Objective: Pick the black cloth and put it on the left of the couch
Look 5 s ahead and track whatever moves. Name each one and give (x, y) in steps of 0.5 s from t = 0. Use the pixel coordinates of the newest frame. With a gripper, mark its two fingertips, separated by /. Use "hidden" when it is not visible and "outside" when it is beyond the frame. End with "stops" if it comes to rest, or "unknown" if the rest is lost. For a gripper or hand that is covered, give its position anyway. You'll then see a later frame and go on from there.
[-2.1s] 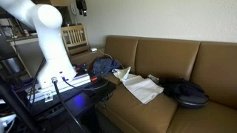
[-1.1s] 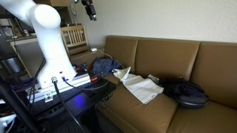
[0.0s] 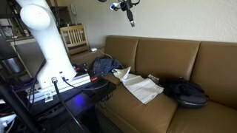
gripper: (134, 26)/(134, 24) (150, 33)/(153, 30) (168, 41)/(174, 37) (173, 43)/(177, 37) (177, 57)/(183, 50) (177, 72)/(188, 68) (177, 72)/(189, 71) (178, 62)/(188, 60) (170, 61)/(178, 62) (168, 68)/(175, 68) (171, 80)/(182, 78)

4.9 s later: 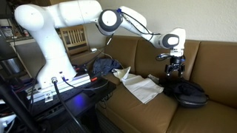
black cloth: (181, 87) (181, 87) (181, 88) (180, 88) (180, 88) (180, 88) (180, 88) (179, 88) (175, 87) (168, 81) (160, 68)
gripper: (170, 78)/(179, 77) (174, 84)/(186, 82) (175, 92)/(186, 91) (176, 93)/(181, 93) (173, 83)/(184, 82) (172, 86)/(185, 85) (172, 88)/(184, 87) (174, 87)/(179, 87) (168, 88)/(168, 88) (160, 68)/(161, 68) (158, 43)/(158, 43)

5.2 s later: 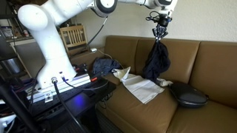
black cloth: (157, 63) (154, 62) (141, 57) (132, 51) (130, 53) (117, 51) (101, 45) (100, 53) (99, 60) stops
gripper: (157, 42)/(157, 42) (152, 43)/(152, 43) (140, 37)/(140, 37) (129, 33)/(129, 33) (127, 37)/(127, 37) (109, 36)/(109, 36) (93, 27)/(93, 27) (91, 35)/(91, 35) (97, 49)/(97, 49) (104, 53)/(104, 53) (111, 52)/(110, 52)

